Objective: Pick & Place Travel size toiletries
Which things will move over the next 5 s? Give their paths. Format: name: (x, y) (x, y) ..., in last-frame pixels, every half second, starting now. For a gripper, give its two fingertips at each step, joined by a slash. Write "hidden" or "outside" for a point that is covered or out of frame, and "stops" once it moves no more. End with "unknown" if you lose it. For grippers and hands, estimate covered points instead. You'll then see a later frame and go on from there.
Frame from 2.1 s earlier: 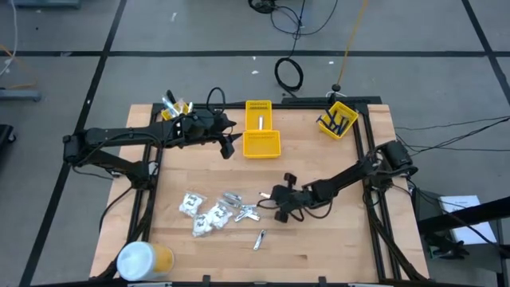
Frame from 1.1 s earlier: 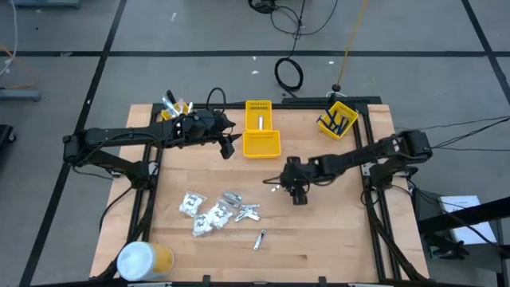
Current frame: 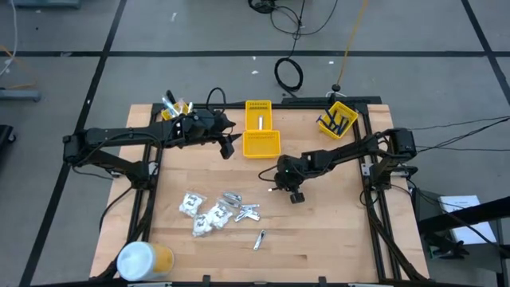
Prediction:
robot's left gripper: (237, 124)/(241, 134) (237, 124)/(241, 134) (237, 124)/(241, 134) (237, 124)/(241, 134) (237, 124)/(241, 134) (237, 124)/(241, 134) (237, 129)/(241, 138) (251, 174)/(252, 184) (260, 179)/(261, 189) stops

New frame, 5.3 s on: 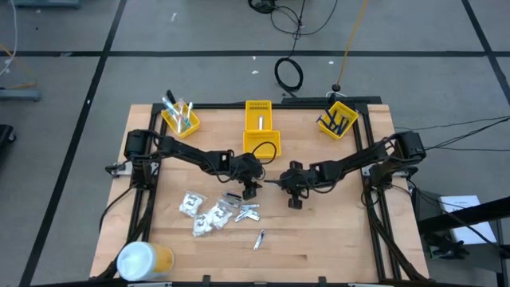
robot's left gripper: (260, 177)/(261, 187) (262, 176)/(264, 186) (272, 170)/(275, 179) (272, 171)/(276, 178) (276, 172)/(279, 179) (276, 173)/(280, 180) (277, 174)/(281, 181) (278, 176)/(282, 183) (280, 175)/(281, 178) (282, 177)/(282, 177) (282, 180)/(282, 180)

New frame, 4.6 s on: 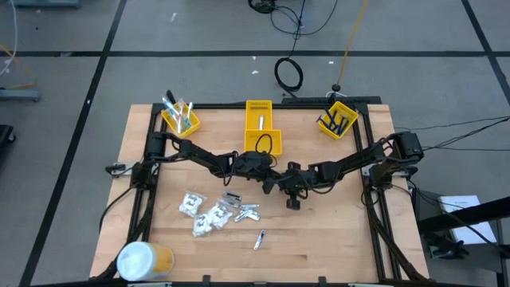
silver nail clipper: (273, 182) (273, 182) (265, 151) (254, 108) (257, 118) (257, 123) stops
robot's left gripper: (282, 177)/(282, 177) (282, 182)/(282, 182) (266, 149)/(266, 149) (254, 106)/(254, 106) (256, 113)/(258, 115) (251, 109)/(257, 118) (243, 106)/(248, 118) (243, 114)/(247, 127) stops
robot's right gripper: (281, 190)/(281, 190) (277, 197)/(277, 189) (280, 181)/(281, 172) (280, 172)/(280, 164) (280, 167)/(281, 160) (278, 189)/(278, 181) (264, 237)/(260, 229) (263, 237)/(260, 231) (263, 233)/(261, 230) (261, 242)/(255, 233) (257, 239)/(256, 237)

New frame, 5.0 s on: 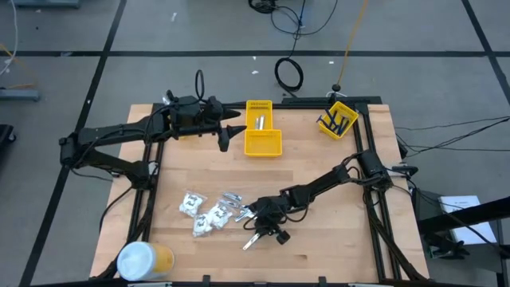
silver nail clipper: (252, 242) (249, 226) (254, 145) (263, 122) (261, 127) stops
nail clipper in clear wrapper: (232, 196) (232, 196) (232, 196) (232, 196) (232, 196) (232, 196) (232, 197) (233, 196) (236, 192) (239, 188) (242, 185)
nail clipper in clear wrapper: (229, 203) (229, 203) (229, 203) (229, 203) (229, 203) (230, 203) (230, 203) (231, 201) (234, 196) (237, 191) (240, 187)
robot's left gripper: (242, 114)/(246, 126) (240, 117)/(245, 129) (239, 112)/(244, 125) (239, 111)/(244, 125) (236, 120)/(239, 134) (227, 167)/(226, 179) (226, 184)/(224, 196) (230, 190)/(227, 202) (231, 177)/(230, 189) (236, 175)/(232, 187) (243, 174)/(237, 185)
robot's right gripper: (257, 239)/(256, 237) (255, 225)/(253, 223) (256, 146)/(256, 144) (265, 118)/(266, 116) (260, 119)/(266, 109) (254, 147)/(254, 134) (259, 161)/(258, 149) (259, 168)/(258, 157) (260, 175)/(258, 164) (263, 178)/(262, 167) (263, 180)/(261, 169)

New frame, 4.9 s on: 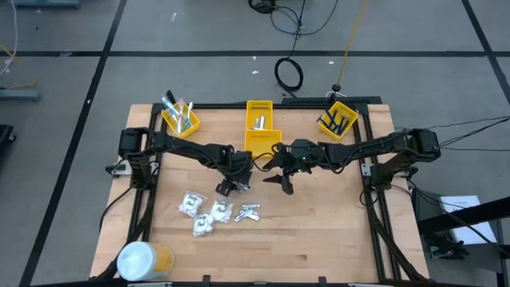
nail clipper in clear wrapper: (241, 185) (242, 185) (243, 185) (250, 177) (257, 165) (258, 115) (257, 119) stops
robot's left gripper: (242, 174)/(236, 185) (243, 176)/(237, 187) (241, 179)/(239, 183) (241, 178)/(240, 179) (252, 165)/(252, 166) (256, 119)/(256, 120) (255, 113)/(259, 117) (245, 133)/(245, 145) (243, 180)/(239, 191) (244, 183)/(241, 194) (242, 188)/(240, 193)
robot's right gripper: (263, 180)/(262, 169) (263, 180)/(262, 169) (263, 180)/(262, 170) (264, 175)/(264, 163) (273, 165)/(275, 153) (280, 162)/(282, 150) stops

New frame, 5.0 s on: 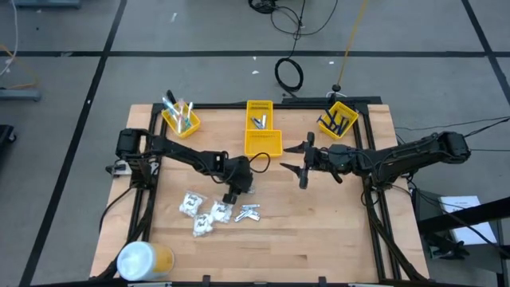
nail clipper in clear wrapper: (245, 188) (249, 161) (253, 133) (256, 114) (257, 118) (258, 125) stops
silver nail clipper: (244, 214) (244, 214) (244, 214) (244, 214) (244, 214) (244, 214) (244, 214) (245, 212) (246, 210) (245, 206) (253, 165)
robot's left gripper: (242, 188)/(240, 193) (239, 185)/(238, 186) (253, 146)/(252, 147) (260, 119)/(260, 120) (255, 108)/(258, 114) (249, 140)/(249, 150) (239, 192)/(237, 203) (239, 210)/(240, 220) (234, 209)/(235, 214) (236, 207)/(236, 209) (252, 165)/(252, 167)

